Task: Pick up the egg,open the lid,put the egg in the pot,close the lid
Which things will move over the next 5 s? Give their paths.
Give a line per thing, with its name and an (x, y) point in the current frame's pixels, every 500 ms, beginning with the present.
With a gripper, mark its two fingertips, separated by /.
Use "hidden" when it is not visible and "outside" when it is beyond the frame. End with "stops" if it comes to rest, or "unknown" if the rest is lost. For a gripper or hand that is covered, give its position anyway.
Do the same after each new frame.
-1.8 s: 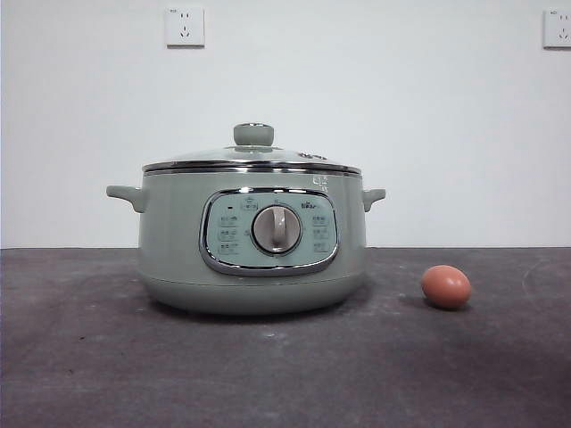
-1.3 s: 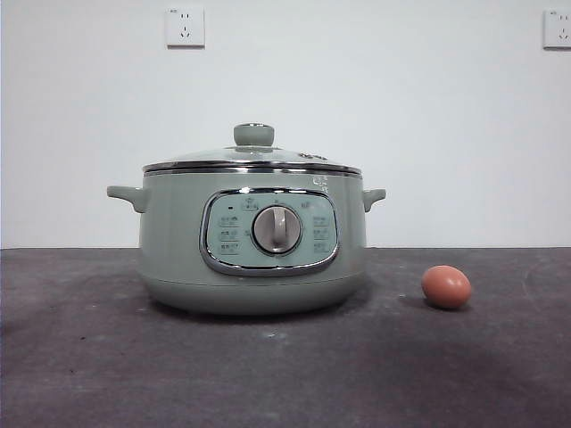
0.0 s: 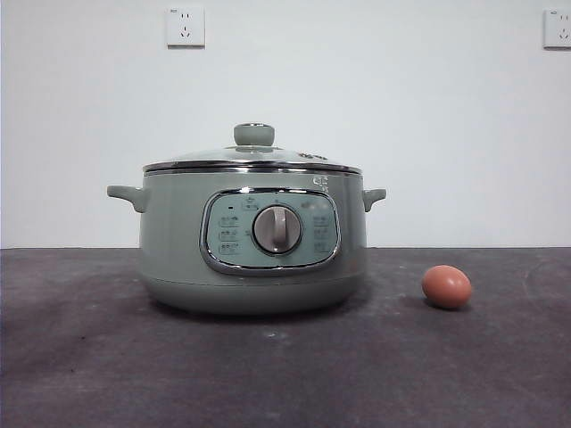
brown egg: (446, 286) (446, 286) (446, 286) (446, 286) (443, 287) (452, 254) (501, 131) (546, 23) (548, 17) (548, 17) (542, 11)
glass pot lid with knob: (252, 154) (252, 154) (252, 154) (252, 154) (252, 154) (252, 154) (252, 154) (252, 154) (252, 154) (253, 154) (243, 119)
left gripper: outside outside outside outside outside outside outside (184, 89)/(243, 63) (222, 128)/(281, 115) (234, 145)/(283, 138) (224, 100)/(264, 95)
right gripper: outside (492, 92)/(569, 130) (426, 243)/(501, 249) (415, 286)/(482, 287) (421, 289)/(470, 288) (437, 252)/(476, 252) (487, 125)/(528, 121) (540, 9)/(569, 6) (545, 2)/(569, 0) stops

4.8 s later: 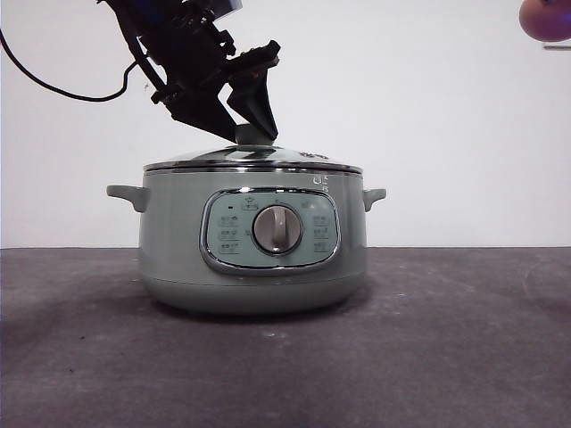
brown egg: (548, 17) (531, 4) (362, 19) hidden hidden hidden hidden hidden hidden hidden hidden
glass pot lid with knob: (253, 153) (231, 78) hidden hidden hidden hidden (147, 2) (227, 106) (247, 149) (254, 153) (253, 154)
left gripper: (238, 142)/(275, 138) (207, 50)/(252, 44) outside outside outside outside outside (211, 82)/(253, 78) (233, 134)/(270, 130) (239, 140)/(276, 137) (238, 143)/(278, 138)
right gripper: (544, 2)/(569, 0) outside (344, 5)/(377, 25) (249, 176)/(281, 179) (241, 230)/(276, 231) (234, 231)/(285, 234) outside outside outside outside outside

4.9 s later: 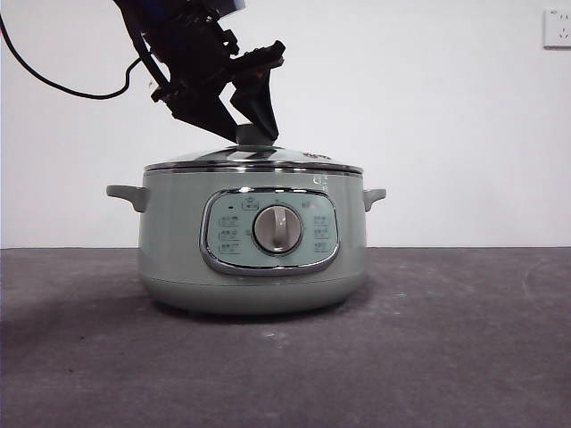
left gripper: (239, 143)/(276, 138) (233, 143)/(286, 134) (206, 76)/(266, 53) (190, 35)/(253, 4) outside outside outside outside outside outside outside

